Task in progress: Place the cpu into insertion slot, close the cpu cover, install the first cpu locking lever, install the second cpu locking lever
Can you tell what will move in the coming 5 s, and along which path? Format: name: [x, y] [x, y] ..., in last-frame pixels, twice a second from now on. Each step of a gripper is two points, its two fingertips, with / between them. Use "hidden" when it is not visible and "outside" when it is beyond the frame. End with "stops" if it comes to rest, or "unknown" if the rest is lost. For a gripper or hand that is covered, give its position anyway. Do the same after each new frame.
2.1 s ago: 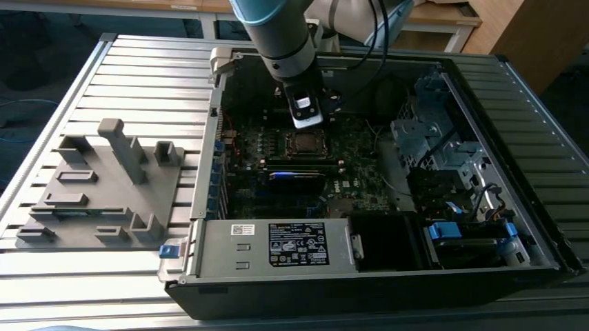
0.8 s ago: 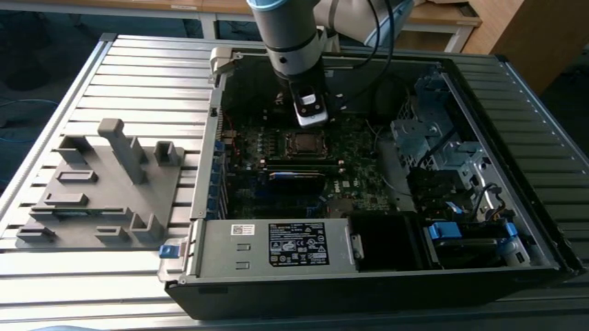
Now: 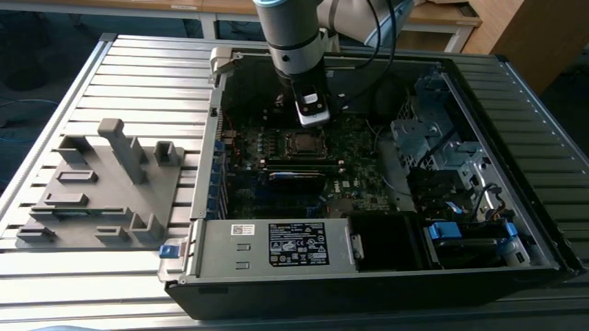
gripper: [318, 137]/[318, 137] [317, 137]/[316, 137] [312, 138]/[311, 138] [307, 139]/[307, 139] [306, 139]/[306, 139] [307, 139]/[306, 139] [308, 139]/[308, 139] [311, 139]/[310, 139] [311, 139]/[310, 139] [308, 140]/[308, 140] [306, 140]/[306, 140]

